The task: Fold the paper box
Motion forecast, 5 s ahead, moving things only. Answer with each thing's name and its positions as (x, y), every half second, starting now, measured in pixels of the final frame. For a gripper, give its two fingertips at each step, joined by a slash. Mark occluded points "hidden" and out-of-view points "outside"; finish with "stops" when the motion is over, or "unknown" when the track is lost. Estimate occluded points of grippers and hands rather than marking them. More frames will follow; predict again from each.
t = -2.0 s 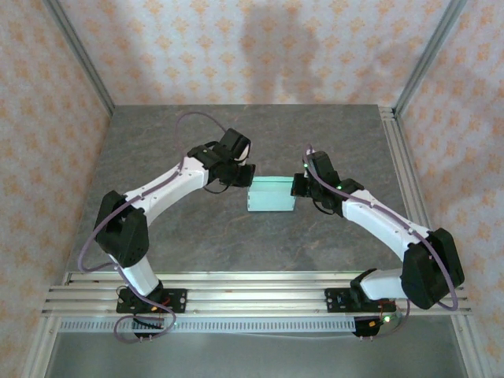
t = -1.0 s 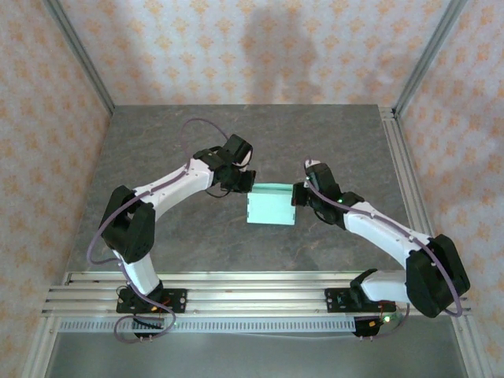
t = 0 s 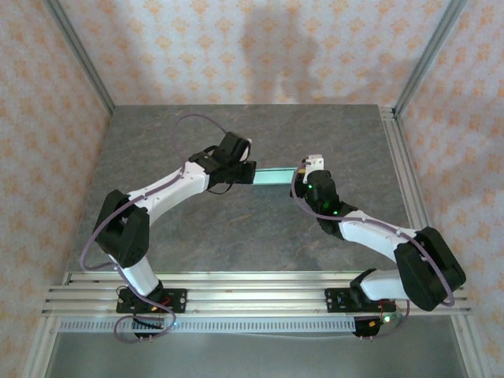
mint green paper box: (274, 176) (274, 174) (272, 172) (272, 171) (274, 170) (275, 169) (274, 166) stops
robot's left gripper: (251, 174)/(251, 174) (251, 170)/(252, 170) (252, 167)/(252, 167) (250, 169)/(251, 169) (253, 168)/(253, 168) (254, 167)/(254, 167) (252, 169)/(261, 170) (239, 156)/(255, 152) (249, 160)/(254, 158) stops
robot's right gripper: (297, 171)/(298, 171) (297, 168)/(297, 168) (298, 166)/(298, 166) (295, 166)/(295, 166) (287, 163)/(304, 162) (287, 149)/(302, 152) (285, 150)/(298, 154) (283, 151)/(295, 154) (284, 152)/(297, 155) (290, 155)/(300, 160) (295, 154)/(298, 156)

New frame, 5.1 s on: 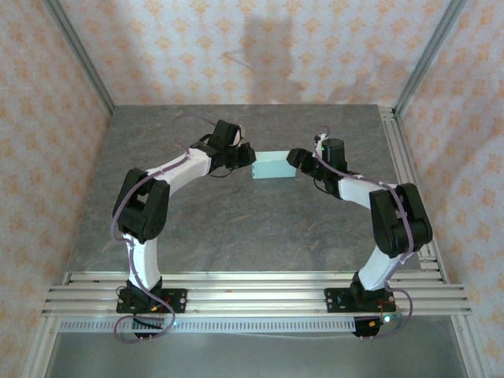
mint green paper box: (274, 165) (273, 163) (273, 163) (276, 164) (277, 165) (277, 165) (277, 168) (279, 174) (282, 181) (278, 185) (271, 186)
robot's left gripper: (252, 159)/(254, 159) (251, 159)/(253, 158) (251, 159)/(252, 158) (249, 160)/(255, 158) (236, 161)/(259, 156) (226, 170)/(251, 165) (223, 171)/(247, 166) (220, 169)/(245, 165) (218, 164)/(243, 163) (209, 168)/(235, 165) (181, 169)/(208, 164)
robot's right gripper: (289, 155)/(300, 160) (281, 156)/(295, 160) (292, 155)/(296, 156) (294, 154)/(298, 156) (292, 152)/(308, 157) (279, 147)/(294, 146) (281, 160)/(291, 158) (283, 176)/(301, 175) (296, 174)/(310, 175) (289, 180)/(296, 182) (290, 166)/(310, 171)

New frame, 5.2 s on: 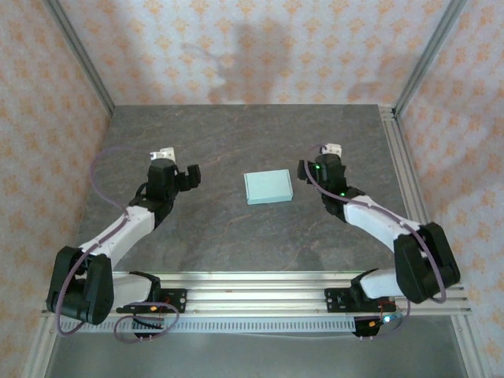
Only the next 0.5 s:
robot's left gripper: (165, 171)/(193, 167) (150, 178)/(178, 175)
robot's right gripper: (306, 162)/(330, 166) (338, 177)/(365, 181)

